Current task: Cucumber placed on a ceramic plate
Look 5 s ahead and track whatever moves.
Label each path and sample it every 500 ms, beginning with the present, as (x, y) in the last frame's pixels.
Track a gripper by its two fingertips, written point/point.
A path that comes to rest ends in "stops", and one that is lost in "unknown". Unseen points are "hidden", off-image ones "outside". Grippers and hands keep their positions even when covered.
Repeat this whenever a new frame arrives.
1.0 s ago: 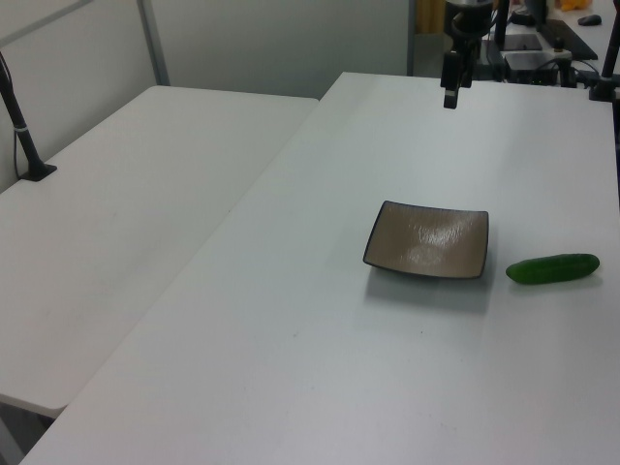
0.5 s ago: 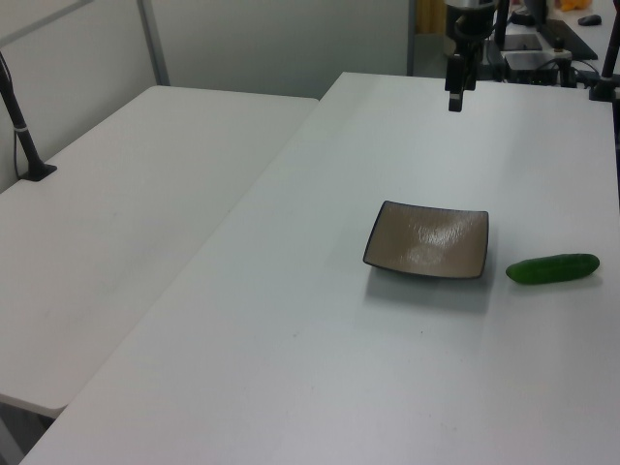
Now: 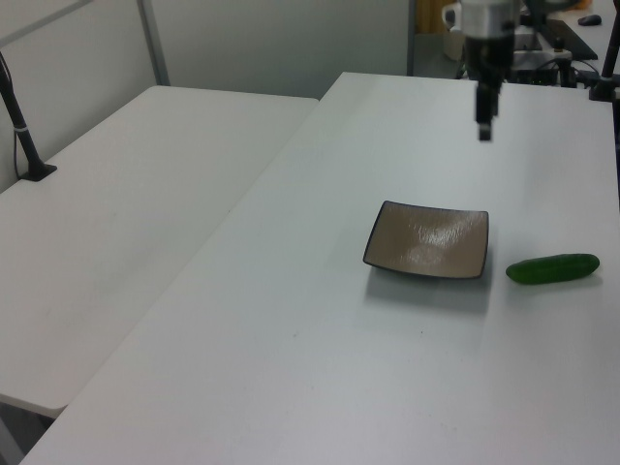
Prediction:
green cucumber: (552, 269) (552, 269) (552, 270) (553, 270) (540, 260) (522, 223) (467, 235) (435, 241) stops
gripper: (492, 119)/(486, 142) (532, 188)/(540, 215) (541, 233)/(554, 262) (544, 268)/(553, 287) (533, 261)/(539, 274) (515, 219)/(520, 232) (460, 209)/(459, 220) (443, 212)/(438, 237) (435, 169)/(423, 192) (461, 104)/(446, 124) (468, 103)/(454, 123)

